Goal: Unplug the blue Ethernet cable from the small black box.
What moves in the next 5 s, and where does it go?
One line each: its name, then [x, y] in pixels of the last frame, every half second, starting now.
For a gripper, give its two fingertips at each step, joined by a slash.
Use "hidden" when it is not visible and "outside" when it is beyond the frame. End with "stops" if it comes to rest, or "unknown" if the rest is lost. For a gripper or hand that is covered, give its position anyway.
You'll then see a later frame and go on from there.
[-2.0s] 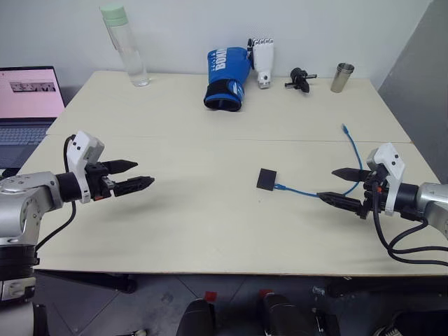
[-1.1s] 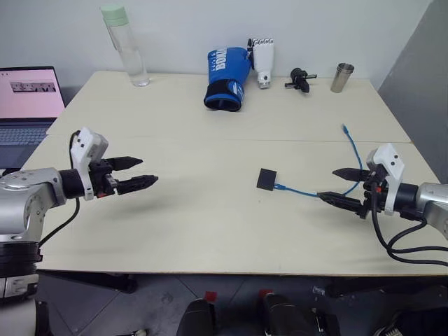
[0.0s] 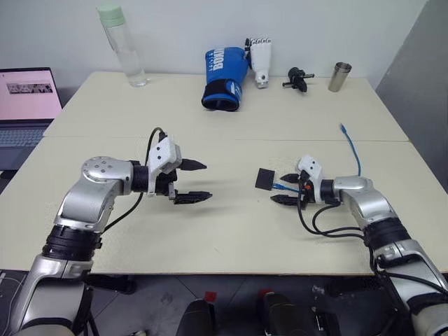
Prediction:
small black box: [267, 179] [267, 179] [267, 178] [272, 139] [248, 131] [240, 133] [238, 138] [236, 140] [232, 138] [228, 137] [228, 137]
blue Ethernet cable: [331, 174] [331, 174] [332, 173] [329, 155] [310, 147] [304, 146] [302, 148] [301, 149] [298, 150] [296, 150] [295, 151]
left gripper: [207, 167]/[213, 195] [207, 168]/[213, 196] [206, 169]/[213, 197] [199, 145]/[210, 168] [220, 131]/[231, 159] [230, 130]/[239, 155] [233, 132]/[238, 150] [234, 133]/[237, 146] [230, 132]/[234, 142] [227, 131]/[230, 139] [226, 132]/[230, 139]
right gripper: [279, 178]/[270, 197] [279, 179]/[274, 192] [281, 186]/[279, 190] [287, 145]/[286, 150] [266, 134]/[265, 140] [259, 133]/[258, 140] [257, 137]/[256, 143] [254, 136]/[253, 146] [250, 135]/[248, 148] [247, 134]/[243, 150] [245, 134]/[242, 149]

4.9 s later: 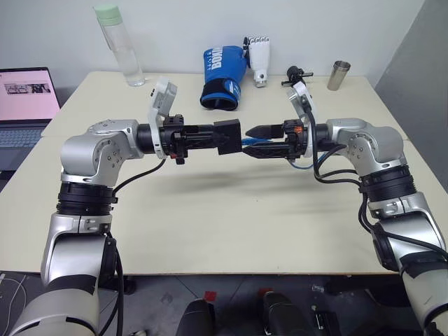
blue Ethernet cable: [295, 151] [295, 153] [295, 156] [295, 158] [296, 158] [295, 158] [295, 159] [294, 159] [293, 158] [293, 158] [299, 160]
right gripper: [245, 134]/[242, 150] [243, 134]/[242, 145] [244, 137]/[243, 144] [246, 139]/[245, 147] [248, 140]/[246, 150] [250, 141]/[245, 150] [252, 141]/[247, 152] [247, 142]/[245, 149] [243, 143]/[242, 148] [242, 144]/[241, 148] [257, 147]/[256, 151]

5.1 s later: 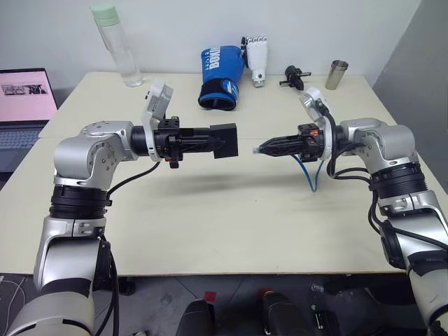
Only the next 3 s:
small black box: [224, 141] [208, 135] [196, 129] [197, 131] [178, 124] [146, 134] [153, 148]
blue Ethernet cable: [300, 160] [301, 168] [301, 179] stops
left gripper: [223, 135]/[226, 143] [207, 130]/[211, 137] [196, 125]/[201, 132] [197, 126]/[202, 133] [178, 120]/[183, 126] [143, 132]/[148, 135] [149, 146]/[155, 149]
right gripper: [259, 147]/[258, 151] [257, 155]/[256, 159] [268, 167]/[264, 175] [274, 162]/[262, 180] [270, 121]/[260, 144] [259, 116]/[245, 141] [260, 120]/[245, 145]

